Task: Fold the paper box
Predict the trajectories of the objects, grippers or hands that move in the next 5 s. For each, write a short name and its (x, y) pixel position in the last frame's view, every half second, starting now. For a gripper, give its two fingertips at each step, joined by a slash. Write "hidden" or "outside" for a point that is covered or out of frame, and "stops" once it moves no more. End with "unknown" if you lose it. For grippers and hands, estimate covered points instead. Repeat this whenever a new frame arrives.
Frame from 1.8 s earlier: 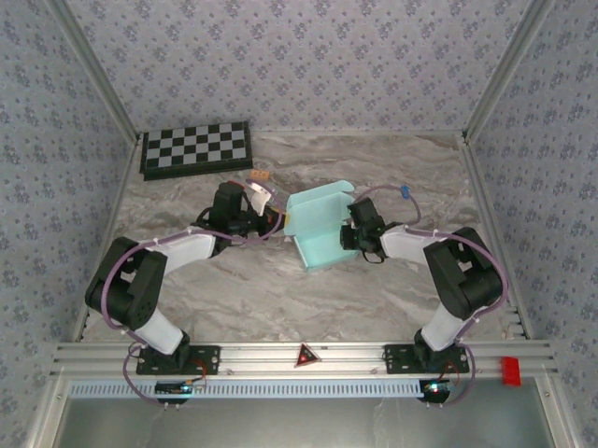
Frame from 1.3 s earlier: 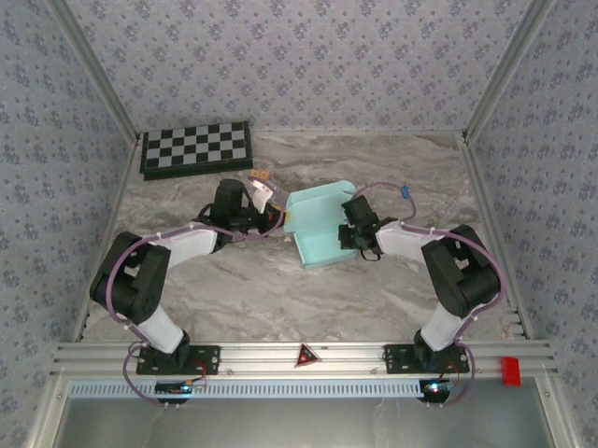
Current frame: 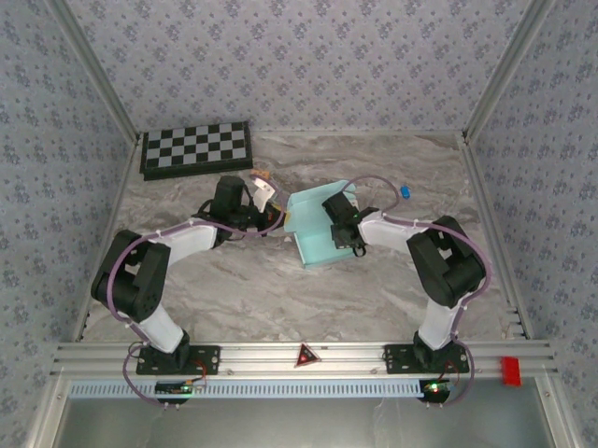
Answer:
robot's right gripper: (350, 237)/(354, 237) (348, 237)/(353, 237) (344, 239)/(354, 238) (344, 240)/(358, 239) (348, 243)/(362, 243) (353, 246)/(363, 246) (355, 251)/(361, 250) (355, 250)/(359, 249) (356, 251)/(359, 249) (357, 249)/(361, 247) (349, 249)/(359, 246)

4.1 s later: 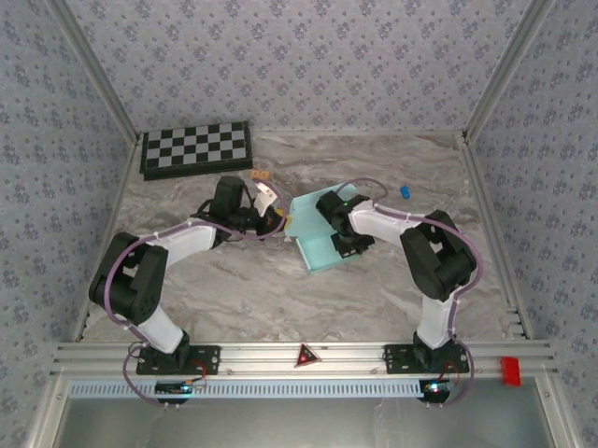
robot's left gripper: (289, 219)/(289, 219) (290, 217)/(290, 217) (291, 214)/(291, 215) (291, 212)/(295, 218) (282, 200)/(294, 215) (245, 189)/(266, 198) (217, 214)/(243, 215) (214, 219)/(240, 219) stops
robot's right gripper: (356, 251)/(360, 249) (356, 249)/(361, 246) (348, 250)/(360, 247) (344, 254)/(359, 251) (344, 249)/(362, 248) (366, 227)/(385, 229) (392, 205)/(407, 209) (404, 180)/(415, 183) (402, 179)/(412, 181) (401, 185)/(411, 187) (403, 187)/(411, 188)

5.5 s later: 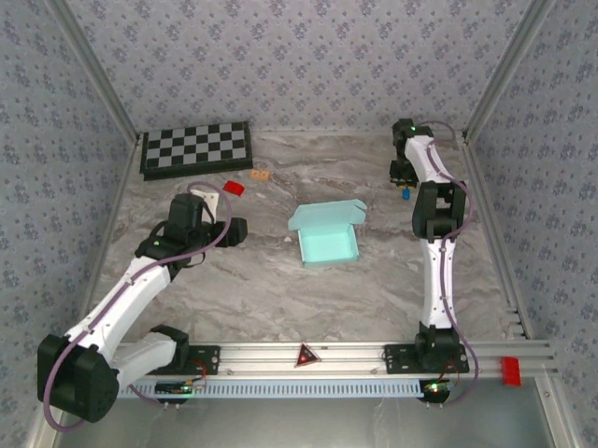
mint green paper box: (327, 231) (327, 231) (327, 231) (327, 231) (327, 231) (325, 233) (315, 231) stops
small blue toy: (406, 193) (406, 202) (415, 215) hidden (348, 241) (329, 243) hidden hidden hidden hidden (319, 242)
robot's left gripper: (216, 224)/(242, 224) (216, 224)/(242, 225) (217, 225)/(242, 225) (218, 226)/(243, 226) (219, 225)/(244, 225) (219, 226)/(245, 226) (220, 227)/(246, 227) (221, 225)/(247, 225) (222, 223)/(248, 223) (234, 222)/(259, 224) (254, 225)/(275, 229)
robot's right gripper: (407, 187)/(410, 188) (412, 196)/(412, 196) (421, 205)/(421, 205) (412, 224)/(413, 225) (361, 235)/(362, 235) (332, 236)/(333, 236) (324, 244)/(324, 244) (323, 243)/(323, 243) (316, 241)/(327, 240) (332, 234)/(343, 234) (367, 224)/(374, 226)

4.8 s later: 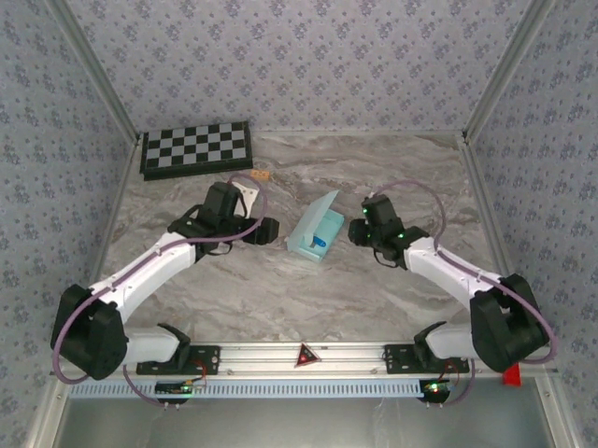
mint green paper box: (316, 229) (316, 229) (316, 229) (314, 234) (312, 241) stops
small blue toy: (319, 242) (319, 242) (319, 242) (314, 246) (308, 253) stops
robot's left gripper: (250, 221)/(274, 226) (261, 251)/(272, 251) (275, 260)/(280, 259) (280, 253)/(286, 252) (268, 243)/(279, 241) (255, 236)/(268, 233) (228, 230)/(251, 228) (242, 228)/(267, 243) (261, 226)/(280, 246) (269, 222)/(285, 235) (277, 226)/(285, 232)
robot's right gripper: (355, 229)/(364, 230) (362, 210)/(364, 210) (346, 207)/(347, 207) (345, 221)/(346, 221) (343, 242)/(344, 243) (347, 248)/(352, 249) (364, 235)/(373, 234) (353, 240)/(368, 232) (342, 243)/(355, 231) (339, 233)/(352, 224) (340, 229)/(349, 225)

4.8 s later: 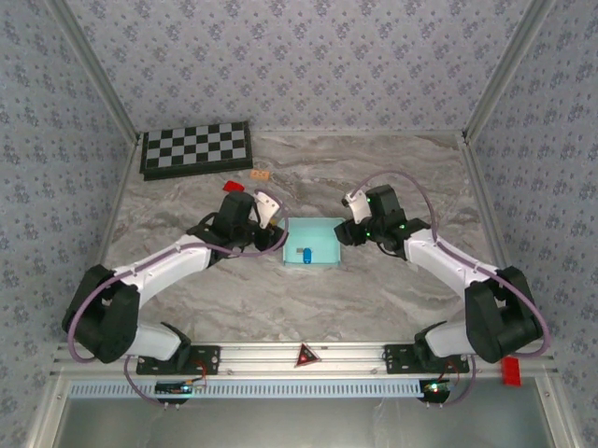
mint green paper box: (312, 242) (313, 241) (312, 239) (312, 240) (312, 240) (311, 240) (312, 238) (312, 234) (312, 230) stops
small blue toy: (306, 256) (307, 256) (307, 256) (306, 256) (306, 255) (306, 254) (307, 252) (307, 247) (307, 243) (307, 238) (306, 237)
robot's left gripper: (274, 224)/(285, 232) (278, 227)/(284, 231) (279, 225)/(285, 229) (278, 227)/(287, 231) (279, 230)/(285, 233) (280, 230)/(284, 232) (281, 227)/(285, 228) (283, 223)/(287, 224) stops
robot's right gripper: (338, 230)/(350, 223) (341, 229)/(348, 226) (339, 229)/(345, 227) (338, 229)/(344, 227) (338, 229)/(343, 228) (336, 231)/(341, 230) (338, 229)/(343, 228) (338, 224)/(342, 223) stops

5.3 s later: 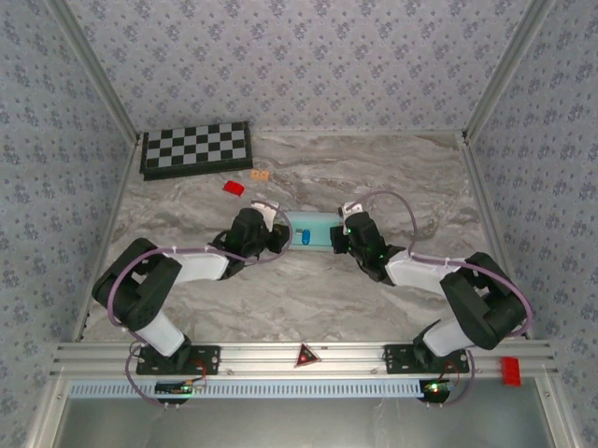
robot's left gripper: (284, 226)/(288, 227) (282, 234)/(286, 235) (274, 235)/(284, 238) (246, 238)/(261, 241) (236, 212)/(250, 209) (265, 213)/(277, 210) (277, 220)/(287, 217) (276, 229)/(286, 226) (278, 235)/(287, 232) (277, 242)/(284, 239) (281, 249)/(292, 245)
robot's right gripper: (335, 229)/(339, 228) (335, 237)/(340, 236) (336, 237)/(349, 234) (356, 245)/(372, 243) (366, 217)/(381, 219) (338, 214)/(350, 215) (333, 220)/(344, 221) (333, 228)/(343, 229) (331, 228)/(337, 228) (321, 220)/(327, 219) (315, 212)/(322, 209)

